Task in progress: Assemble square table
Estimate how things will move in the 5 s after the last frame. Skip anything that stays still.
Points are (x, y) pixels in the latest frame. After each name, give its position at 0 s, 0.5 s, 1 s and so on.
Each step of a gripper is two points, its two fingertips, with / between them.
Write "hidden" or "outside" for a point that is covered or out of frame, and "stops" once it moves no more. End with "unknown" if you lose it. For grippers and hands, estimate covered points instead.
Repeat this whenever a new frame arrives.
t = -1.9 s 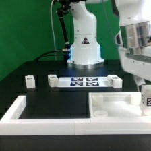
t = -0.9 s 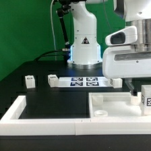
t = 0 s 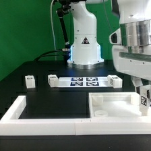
gripper: (142, 94)/(150, 96) (145, 92)/(147, 98) (142, 91)/outside (138, 94)/outside (144, 94)/outside (146, 93)/outside outside outside (144, 70)/(145, 77) (144, 73)/(146, 80) (137, 68)/(143, 73)

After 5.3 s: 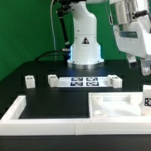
white table leg: (115, 81) (115, 81) (115, 81) (115, 81) (115, 81) (115, 81) (115, 81) (115, 81) (115, 81) (115, 81) (114, 77)
gripper: (134, 69)/(145, 73) (128, 74)/(146, 75) (126, 76)/(149, 75) (121, 77)/(144, 75) (119, 79)/(141, 75) (117, 78)/(135, 75) (112, 77)/(131, 75) (111, 78)/(129, 76) (106, 80)/(124, 79) (111, 80)/(119, 79) (111, 80)/(119, 79)

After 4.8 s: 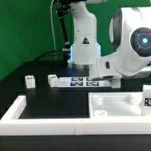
white table leg: (114, 81) (114, 70) (115, 65) (116, 65) (115, 66) (111, 67) (94, 72) (100, 76) (101, 78) (98, 82) (100, 90)
gripper: (111, 80)/(119, 79) (115, 71)/(123, 70) (111, 63)/(120, 62) (112, 55)/(122, 53) (108, 55)/(119, 54) (106, 61)/(118, 60) (90, 61)/(102, 62) (82, 69)/(94, 70) (98, 70)/(110, 71) (90, 74)/(102, 74) (93, 84)/(105, 84)

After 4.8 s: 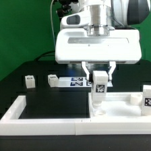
white table leg: (99, 89) (100, 93) (102, 95) (103, 95) (103, 95) (103, 96) (104, 99) stops
gripper: (92, 80)/(104, 80) (94, 87)/(106, 87) (94, 88)/(106, 88) (96, 87)/(108, 87) (95, 87)/(108, 87) (97, 90)/(109, 90) (95, 91)/(110, 91) (89, 91)/(116, 91) (93, 92)/(120, 91) (97, 91)/(125, 87) (84, 97)/(112, 94)

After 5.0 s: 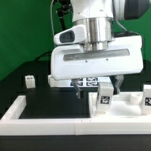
white table leg: (104, 99) (100, 99) (97, 98) (99, 98) (101, 98) (102, 99) (102, 99) (101, 99) stops
gripper: (84, 97)/(112, 94) (92, 96)/(105, 95) (92, 95)/(102, 96) (95, 95)/(99, 96) (98, 94)/(99, 96) (98, 92)/(114, 97) (93, 92)/(119, 93) (99, 93)/(110, 94) (103, 93)/(109, 96) (111, 94)/(112, 97) (103, 92)/(118, 97)

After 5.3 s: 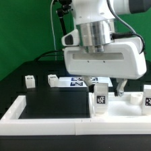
gripper: (94, 92)/(117, 95) (89, 93)/(113, 93) (95, 92)/(106, 93) (98, 92)/(101, 94) (96, 91)/(108, 95) (90, 93)/(114, 93) (89, 94)/(111, 92) (94, 93)/(105, 93) (98, 92)/(101, 95) (96, 92)/(103, 96) (90, 92)/(109, 95)

